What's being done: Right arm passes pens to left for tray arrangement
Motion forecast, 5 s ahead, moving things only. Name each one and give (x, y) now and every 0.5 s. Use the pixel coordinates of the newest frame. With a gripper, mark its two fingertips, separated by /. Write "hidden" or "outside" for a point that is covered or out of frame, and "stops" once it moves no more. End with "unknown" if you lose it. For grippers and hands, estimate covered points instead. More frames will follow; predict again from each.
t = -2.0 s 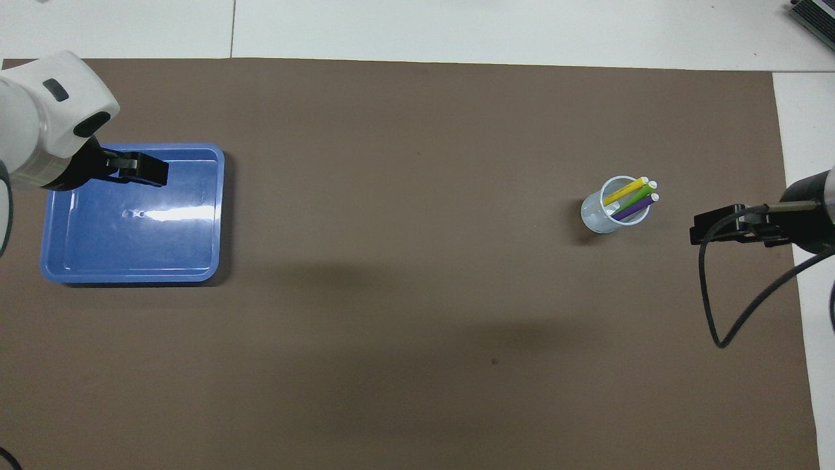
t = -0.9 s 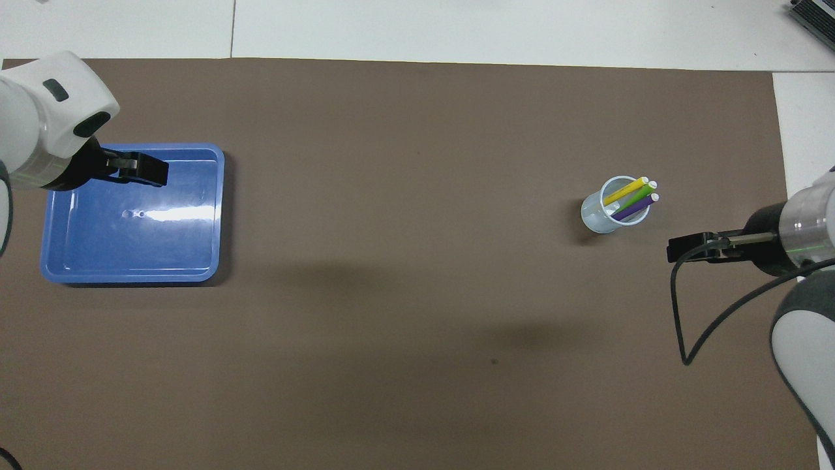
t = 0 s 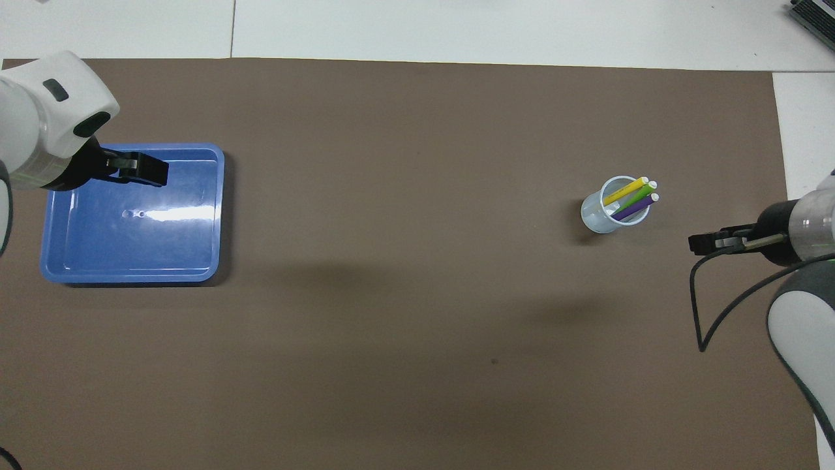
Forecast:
robot's right gripper: (727, 231)/(700, 236) (710, 214)/(683, 227) (687, 200)/(667, 215) (672, 193)/(654, 207) (659, 194)/(643, 205) (654, 195)/(641, 203) (660, 192)/(644, 202) (661, 187)/(645, 198) (654, 188)/(639, 198) stops

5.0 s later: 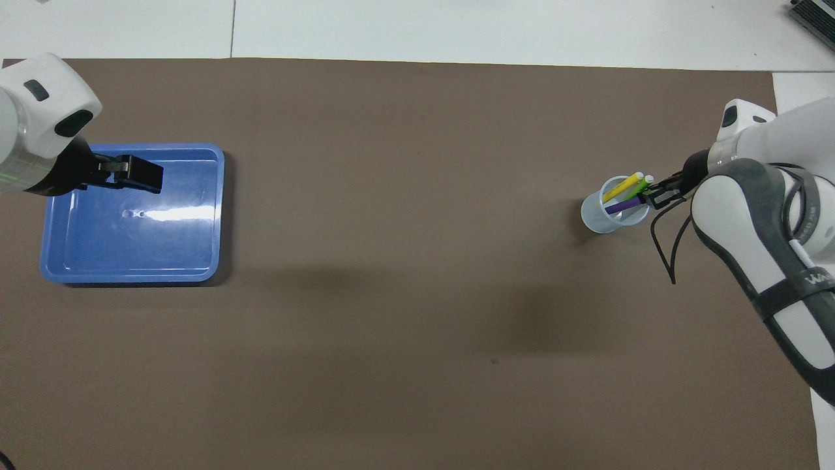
purple pen: (624, 205) (624, 205) (624, 203) (629, 202) (644, 197) (630, 181) (578, 171) (505, 166) (464, 155) (402, 148) (370, 156)
robot's left gripper: (153, 183)/(84, 180) (152, 183)/(83, 181) (152, 184)/(83, 181) (152, 184)/(84, 181) (164, 183)/(100, 184) (173, 182)/(116, 190) (203, 189)/(160, 213) (237, 175)/(211, 221) (272, 136)/(267, 198) (310, 119)/(313, 184) (352, 120)/(356, 185)
robot's right gripper: (649, 192)/(641, 197) (647, 193)/(639, 198) (651, 191)/(643, 196) (654, 190)/(646, 194) (684, 183)/(674, 189) (660, 170)/(649, 173) (616, 165)/(606, 161) (543, 164)/(535, 155) (500, 158)/(495, 146) (438, 158)/(434, 144) (406, 166)/(401, 152)

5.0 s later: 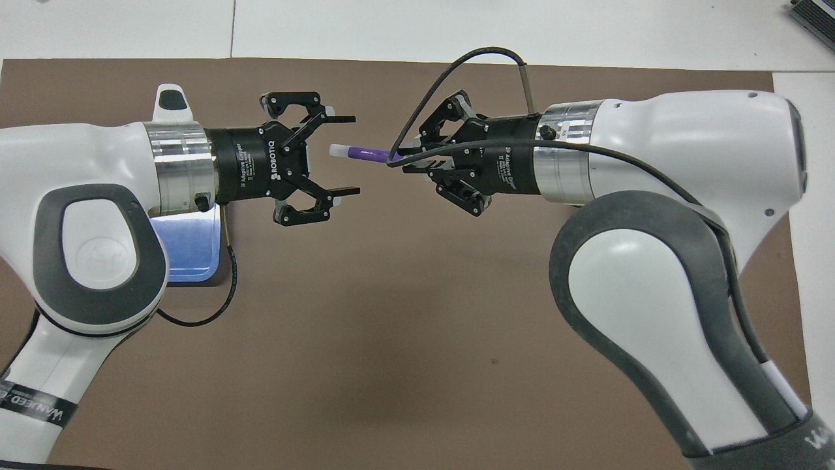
purple pen: (370, 155) (367, 159) (359, 162) (357, 160) (357, 159) (346, 175) (287, 197) (190, 207) (145, 205) (122, 201) (104, 196)
robot's left gripper: (348, 118)/(353, 184) (357, 128)/(360, 173) (357, 122)/(363, 168) (340, 127)/(344, 166) (347, 147)/(348, 159) (337, 155)/(336, 168) (295, 188)/(289, 195) (201, 196)/(191, 197) (146, 189)/(136, 188) (124, 188)/(115, 188) (111, 182)/(102, 182)
robot's right gripper: (407, 165)/(402, 151) (406, 167)/(401, 153) (387, 174)/(382, 160) (388, 173)/(383, 159) (389, 169)/(385, 155) (392, 181)/(382, 148) (461, 199)/(435, 138) (594, 204)/(545, 182) (670, 194)/(627, 210) (676, 175)/(652, 206) (673, 171)/(655, 198)

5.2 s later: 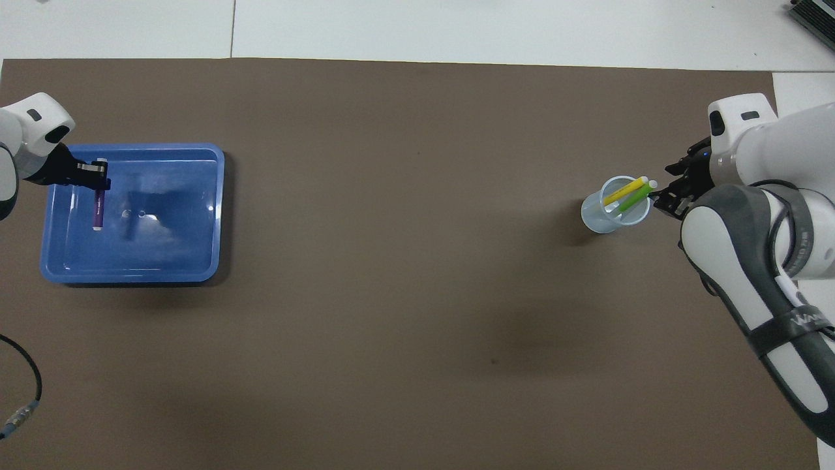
purple pen: (99, 195) (98, 202) (99, 216) stops
green pen: (629, 204) (629, 204) (629, 204) (629, 204) (630, 201) (635, 201) (655, 201) (669, 200) (651, 203) (612, 204) (567, 206)
robot's left gripper: (104, 183)/(95, 183) (103, 191)/(95, 191) (104, 205)/(95, 205) (102, 204)/(94, 204) (105, 206)/(78, 207) (110, 206)/(69, 207) (115, 200)/(70, 200) (116, 195)/(70, 193) (126, 191)/(82, 188) (152, 181)/(106, 173) (160, 183)/(117, 181)
robot's right gripper: (669, 171)/(653, 196) (662, 172)/(649, 192) (655, 175)/(645, 191) (651, 179)/(644, 190) (652, 181)/(647, 189) (668, 181)/(662, 189) (694, 177)/(687, 185) (700, 178)/(692, 186) (679, 183)/(670, 189) (653, 187)/(643, 190) (598, 194)/(588, 191)

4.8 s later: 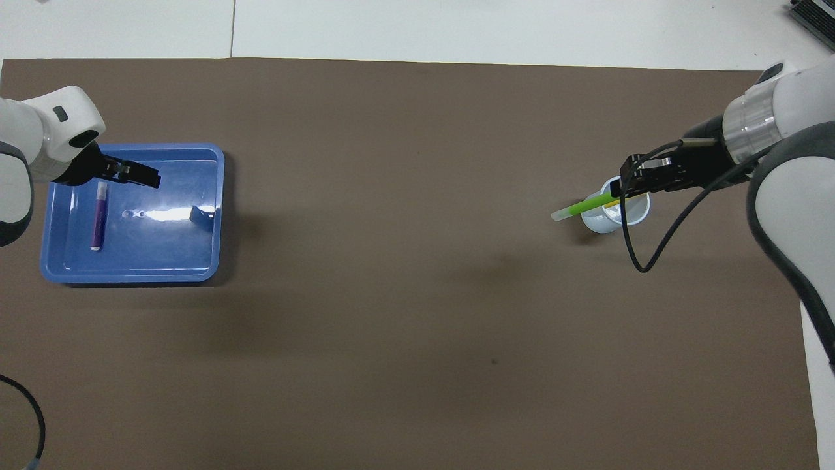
green pen: (586, 205) (529, 199) (461, 181) (401, 159) (362, 156) (339, 170) (335, 174) (335, 172) (335, 172) (332, 174) (318, 187)
robot's left gripper: (154, 180)/(107, 172) (177, 184)/(139, 197) (214, 172)/(189, 212) (248, 154)/(234, 205) (269, 127)/(262, 183) (293, 125)/(287, 180) (324, 132)/(318, 183) (325, 142)/(320, 183) (329, 161)/(328, 173) (329, 162)/(328, 174) (319, 171)/(316, 182)
robot's right gripper: (624, 190)/(615, 190) (551, 189)/(541, 184) (489, 180)/(480, 172) (427, 160)/(420, 148) (390, 164)/(383, 152) (367, 178)/(360, 167) (362, 182)/(355, 171) (362, 180)/(355, 169) (363, 177)/(356, 166) (366, 183)/(354, 162) (386, 201)/(353, 143)

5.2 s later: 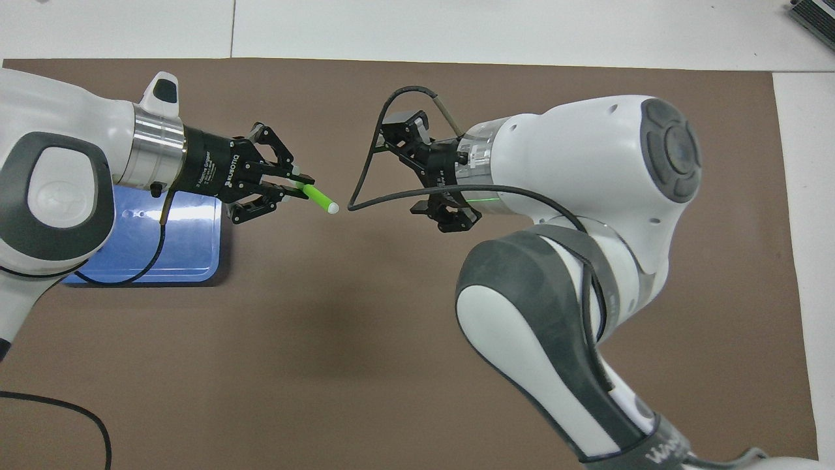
green pen: (312, 193) (284, 213) (227, 205) (174, 191) (151, 191) (140, 201) (138, 211) stops
robot's left gripper: (309, 179)/(305, 190) (282, 198)/(276, 206) (231, 203)/(222, 205) (176, 175)/(166, 174) (152, 178)/(142, 178) (145, 193)/(136, 193) (146, 204)/(137, 204) (144, 207)/(136, 207) stops
robot's right gripper: (411, 205)/(377, 149) (541, 216)/(489, 187) (622, 199)/(570, 203) (661, 188)/(626, 206) (664, 186)/(642, 207) (661, 180)/(643, 199) (659, 176)/(642, 194) (653, 181)/(638, 197) (648, 186)/(637, 197) (648, 187)/(641, 194) (649, 193)/(642, 200)

